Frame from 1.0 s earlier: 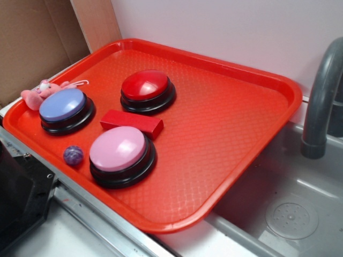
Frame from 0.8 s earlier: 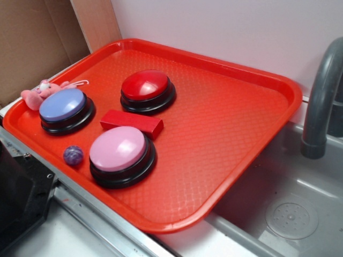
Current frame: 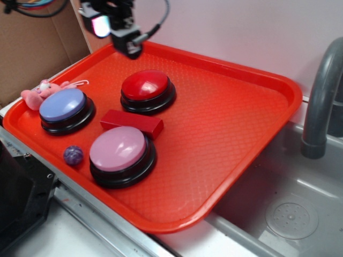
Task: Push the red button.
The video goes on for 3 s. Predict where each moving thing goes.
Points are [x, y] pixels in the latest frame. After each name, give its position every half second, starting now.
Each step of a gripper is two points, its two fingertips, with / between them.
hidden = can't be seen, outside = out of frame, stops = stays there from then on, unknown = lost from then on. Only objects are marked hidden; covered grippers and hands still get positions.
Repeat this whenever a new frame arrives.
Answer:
robot's right gripper: [97, 37]/[123, 52] [132, 64]/[158, 76] [131, 73]/[157, 86] [105, 43]/[133, 54] [97, 35]/[125, 47] [86, 27]/[116, 38] [78, 23]/[109, 32]

